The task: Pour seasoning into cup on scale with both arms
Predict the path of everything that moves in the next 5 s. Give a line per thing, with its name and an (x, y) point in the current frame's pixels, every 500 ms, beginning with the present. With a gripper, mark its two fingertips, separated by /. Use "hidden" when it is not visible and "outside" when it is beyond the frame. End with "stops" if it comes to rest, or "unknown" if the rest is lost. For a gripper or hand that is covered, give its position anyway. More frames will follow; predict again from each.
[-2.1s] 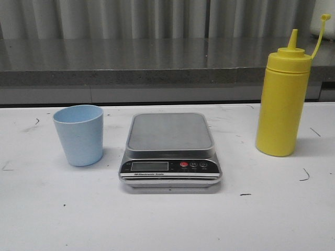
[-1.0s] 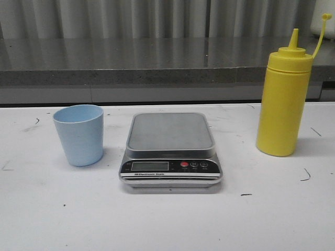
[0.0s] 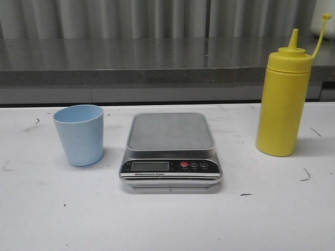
light blue plastic cup: (80, 135) (80, 135) (80, 135) (80, 135) (80, 135) (108, 121) (143, 104) (162, 101) (161, 105) stops
robot's left gripper: outside outside outside/(15, 64) (42, 112)/(70, 114) (61, 132)/(71, 133) (77, 104)/(78, 104) (140, 63)/(141, 63) (148, 99)/(149, 100) (144, 100)/(152, 101) (126, 75)/(147, 77) outside

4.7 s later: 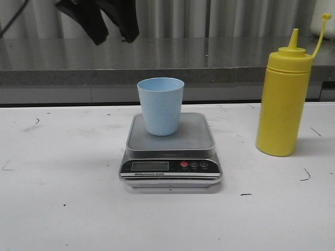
yellow squeeze bottle: (284, 99) (284, 99) (284, 99) (284, 99) (284, 99) (284, 99) (284, 99) (283, 98) (284, 97) (285, 62) (279, 34)
robot's left gripper: (108, 45)/(131, 45) outside outside outside stops
robot's right gripper: outside outside outside outside outside (298, 98)/outside (274, 108)/(315, 104) (259, 112)/(297, 110) (250, 114)/(281, 114) (249, 88)/(276, 84) (265, 62)/(282, 39)

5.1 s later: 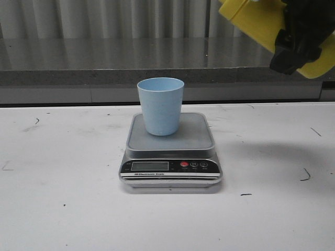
yellow squeeze bottle: (277, 29) (258, 42) (246, 42) (239, 34) (250, 40) (303, 40) (314, 57) (301, 84) (293, 96) (291, 95) (290, 95)
robot's right gripper: (269, 58)/(281, 33) (267, 61)/(259, 34) (256, 44)/(242, 19) (251, 41)/(239, 15) (241, 69)/(256, 46) (281, 59)/(311, 45) (286, 86)/(312, 80) (262, 116)/(285, 109) (254, 114)/(275, 108) (261, 112)/(290, 106) (302, 131)/outside

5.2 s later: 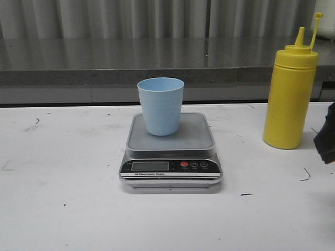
robot's right gripper: (321, 140)/outside outside outside outside outside stops

